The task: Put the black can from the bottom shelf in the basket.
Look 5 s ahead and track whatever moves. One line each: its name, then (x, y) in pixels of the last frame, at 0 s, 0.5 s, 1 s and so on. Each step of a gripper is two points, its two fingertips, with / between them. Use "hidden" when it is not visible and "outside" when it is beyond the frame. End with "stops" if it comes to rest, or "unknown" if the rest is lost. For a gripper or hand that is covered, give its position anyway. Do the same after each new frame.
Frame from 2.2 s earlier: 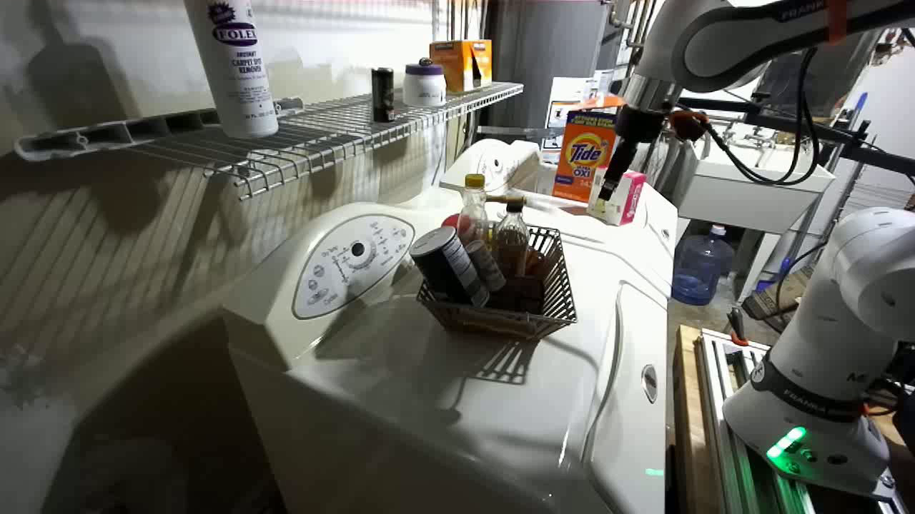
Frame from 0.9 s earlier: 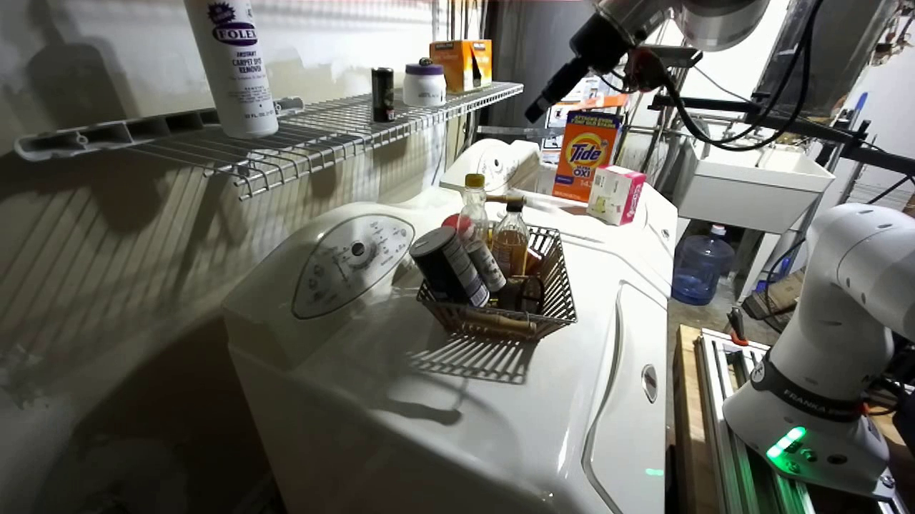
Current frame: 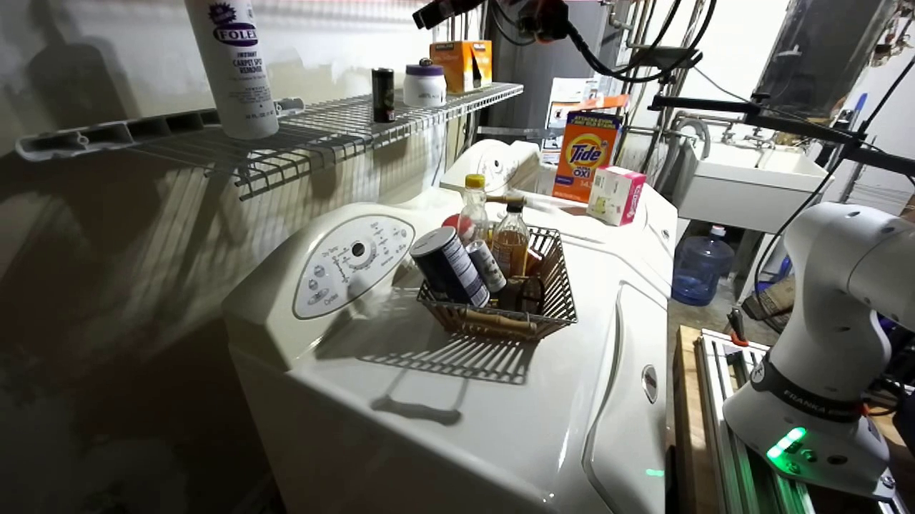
black can: (383, 96) (383, 96) (383, 96) (383, 96) (383, 96) (383, 96) (383, 96) (384, 95) (394, 83) (428, 85) (471, 116)
gripper: (417, 22)/(424, 22) outside (416, 22)/(406, 27) (406, 44)/(395, 53) (396, 56)/(381, 65) (391, 60)/(374, 67) (387, 69)/(370, 72) (380, 76)/(371, 78) (385, 60)/(377, 62) (422, 59)/(416, 61) (466, 95)/(463, 99)

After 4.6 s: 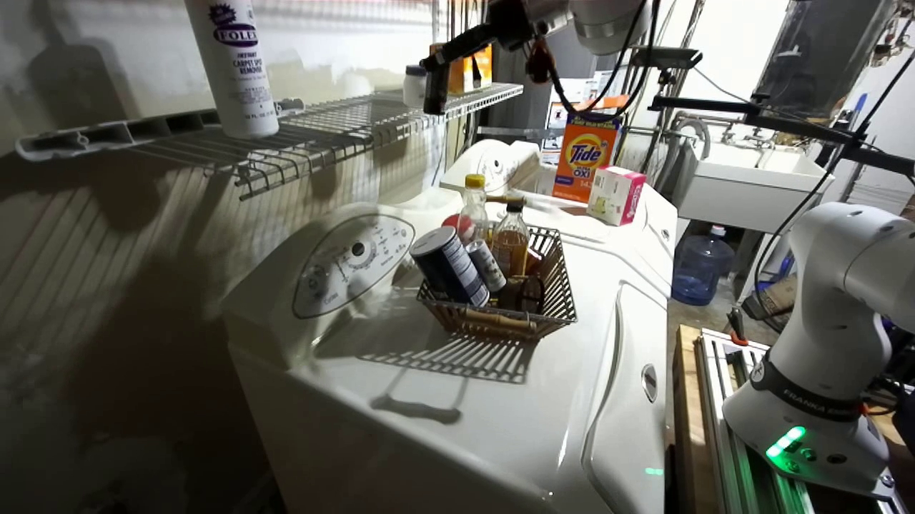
black can: (436, 87) (480, 123) (503, 140) (524, 156) (540, 170) (545, 183) (548, 195) (549, 207) (547, 216) (539, 253) (536, 268)
gripper: (431, 64)/(426, 66) (474, 104)/(471, 107) (503, 124)/(503, 126) (521, 132)/(522, 133) (531, 159)/(532, 162) (535, 170)/(536, 173) (538, 176)/(539, 179) (541, 194)/(541, 190) (541, 208)/(541, 200) (540, 219)/(539, 208) (541, 221)/(539, 203)

